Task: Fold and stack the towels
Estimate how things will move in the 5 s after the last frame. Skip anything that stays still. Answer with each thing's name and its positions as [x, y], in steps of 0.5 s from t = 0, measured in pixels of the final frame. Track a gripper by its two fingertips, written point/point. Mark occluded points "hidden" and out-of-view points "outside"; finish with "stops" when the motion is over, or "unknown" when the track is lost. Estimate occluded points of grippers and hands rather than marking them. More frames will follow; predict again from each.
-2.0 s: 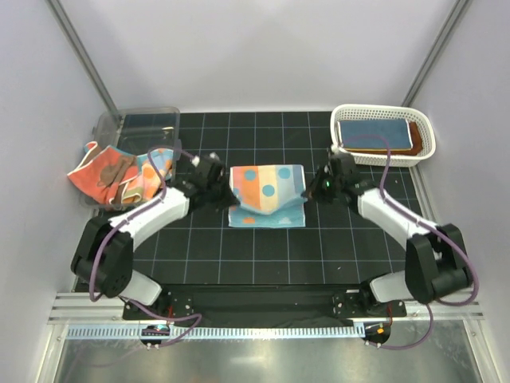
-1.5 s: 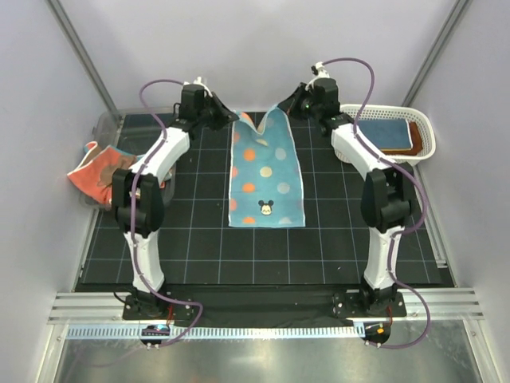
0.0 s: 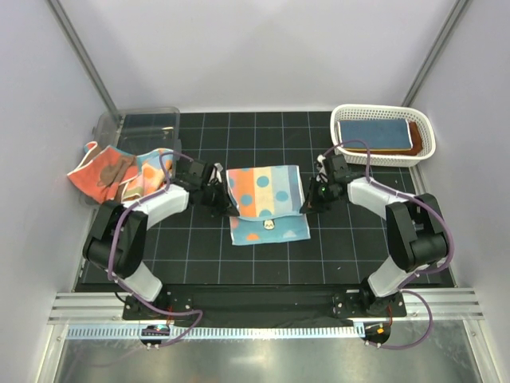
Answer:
blue striped polka-dot towel: [267, 204] [267, 208] [267, 211] [267, 213] [267, 214] [268, 216] [268, 219] [267, 221] [267, 223] [265, 226] [264, 228]
robot's left gripper: [238, 213]/[238, 213] [236, 190]/[236, 190] [234, 236]/[234, 236] [236, 241]/[236, 241] [236, 236]/[236, 236] [236, 250]/[236, 250] [237, 249]/[237, 249] [236, 258]/[236, 258] [238, 244]/[238, 244] [234, 261]/[234, 261] [218, 256]/[227, 253]
robot's right gripper: [301, 212]/[301, 212] [301, 186]/[301, 186] [308, 224]/[308, 224] [309, 228]/[309, 228] [309, 226]/[309, 226] [312, 236]/[312, 236] [312, 237]/[312, 237] [311, 247]/[311, 247] [311, 229]/[311, 229] [309, 251]/[309, 251] [308, 245]/[317, 248]

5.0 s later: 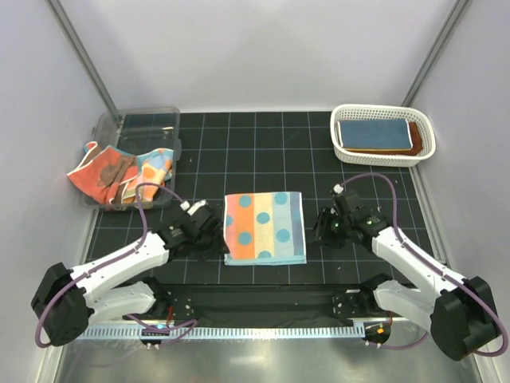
blue striped polka-dot towel: [264, 228] [264, 227] [263, 221] [263, 221] [263, 221] [263, 219] [263, 215] [264, 209] [264, 210] [264, 216] [265, 223]
robot's left gripper: [216, 254]/[227, 249] [229, 213]/[239, 208] [227, 196]/[241, 191] [224, 182]/[236, 181] [227, 183]/[235, 183] [229, 187]/[234, 187] [234, 180]/[234, 180] [232, 174]/[232, 174] [228, 176]/[228, 176] [225, 190]/[225, 190] [226, 206]/[226, 206]
robot's right gripper: [307, 241]/[316, 244] [288, 193]/[293, 194] [292, 188]/[303, 190] [294, 187]/[304, 188] [298, 190]/[303, 190] [301, 190]/[304, 190] [303, 186]/[303, 186] [307, 178]/[307, 178] [305, 181]/[305, 181] [307, 196]/[307, 196] [308, 211]/[308, 211]

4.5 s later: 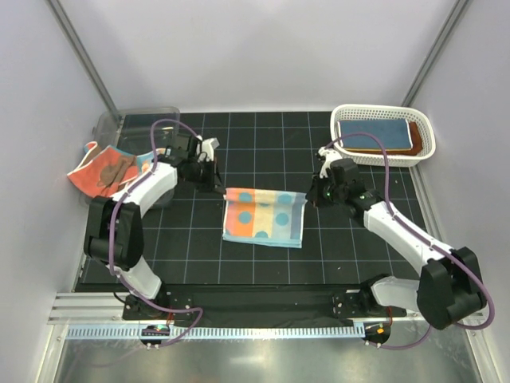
blue striped polka-dot towel: [264, 217] [265, 223] [265, 225] [264, 225] [264, 226] stops
robot's left gripper: [225, 192]/[225, 192] [226, 206]/[226, 206] [224, 215]/[224, 215] [226, 223]/[226, 223] [212, 226]/[220, 226] [241, 225]/[248, 224] [234, 231]/[242, 230] [220, 231]/[230, 230] [220, 236]/[220, 236] stops
robot's right gripper: [308, 197]/[308, 197] [308, 213]/[308, 213] [305, 225]/[305, 225] [307, 233]/[307, 233] [304, 240]/[313, 241] [292, 231]/[298, 232] [291, 234]/[297, 235] [297, 229]/[304, 232] [295, 231]/[308, 236] [294, 233]/[304, 239] [294, 242]/[302, 248]

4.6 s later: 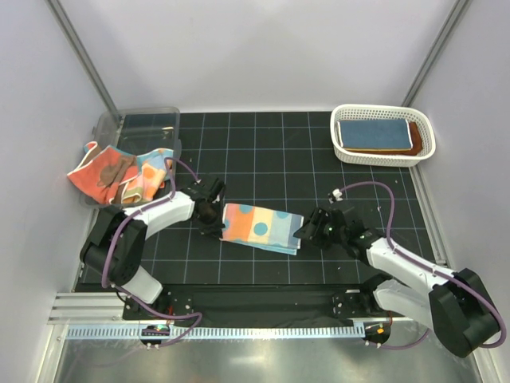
blue striped polka-dot towel: [261, 228] [261, 228] [262, 228] [264, 230] [264, 230] [263, 229] [263, 229] [263, 229] [263, 221] [278, 191] [320, 152]
robot's left gripper: [220, 237]/[221, 237] [221, 237]/[221, 237] [222, 237]/[223, 237] [223, 236]/[223, 236] [214, 227]/[222, 225] [235, 208]/[242, 205] [234, 215]/[241, 212] [234, 216]/[241, 213] [231, 216]/[239, 212] [209, 181]/[219, 176] [213, 200]/[222, 195]
robot's right gripper: [294, 235]/[304, 240] [296, 244]/[301, 248] [297, 240]/[297, 240] [300, 254]/[300, 254] [299, 239]/[308, 245] [294, 231]/[300, 233] [291, 227]/[305, 231] [287, 231]/[301, 237] [292, 234]/[292, 234] [297, 182]/[298, 182] [343, 139]/[344, 139]

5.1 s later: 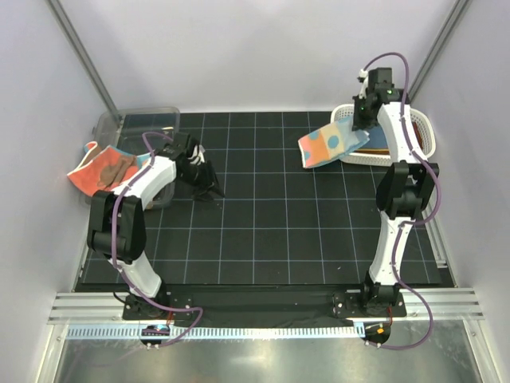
blue striped polka-dot towel: [333, 143] [363, 128] [369, 129] [371, 128] stops
robot's left gripper: [214, 200]/[224, 195] [215, 199]/[225, 194] [216, 197]/[226, 191] [216, 196]/[227, 191] [212, 191]/[223, 185] [156, 155]/[172, 147] [130, 181]/[141, 174] [142, 185]/[142, 185] [196, 105]/[196, 105] [145, 163]/[160, 155] [145, 185]/[156, 180]
robot's right gripper: [354, 130]/[355, 130] [387, 123]/[388, 123] [389, 126]/[389, 126] [395, 124]/[395, 124] [396, 124]/[414, 129] [346, 116]/[370, 126] [279, 149]/[301, 154] [276, 152]/[298, 156] [281, 146]/[301, 149] [288, 172]/[309, 175] [283, 171]/[303, 174]

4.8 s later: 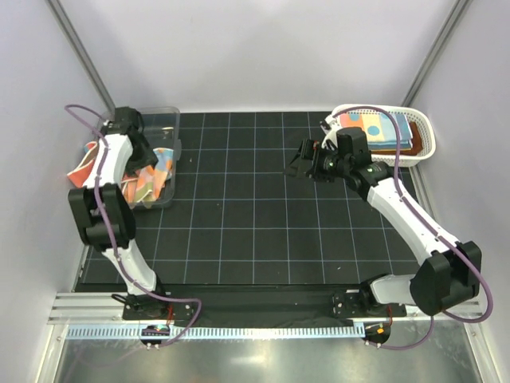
orange polka-dot towel: [147, 176] [159, 155] [191, 163] [246, 215] [246, 217] [246, 217] [249, 219] [251, 222] [254, 224] [255, 224] [260, 214]
robot's left gripper: [138, 175]/[152, 168] [145, 160]/[145, 160] [235, 160]/[235, 160] [262, 247]/[272, 248] [215, 208]/[228, 204] [187, 217]/[200, 210] [190, 215]/[202, 207] [196, 213]/[207, 205] [212, 200]/[225, 193] [211, 201]/[224, 196] [226, 193]/[227, 193]
robot's right gripper: [284, 171]/[305, 175] [281, 167]/[302, 171] [295, 171]/[318, 174] [299, 189]/[322, 193] [268, 184]/[284, 185] [243, 162]/[255, 161] [231, 165]/[240, 162] [242, 174]/[242, 174] [279, 183]/[279, 183] [285, 187]/[285, 187] [285, 186]/[285, 186]

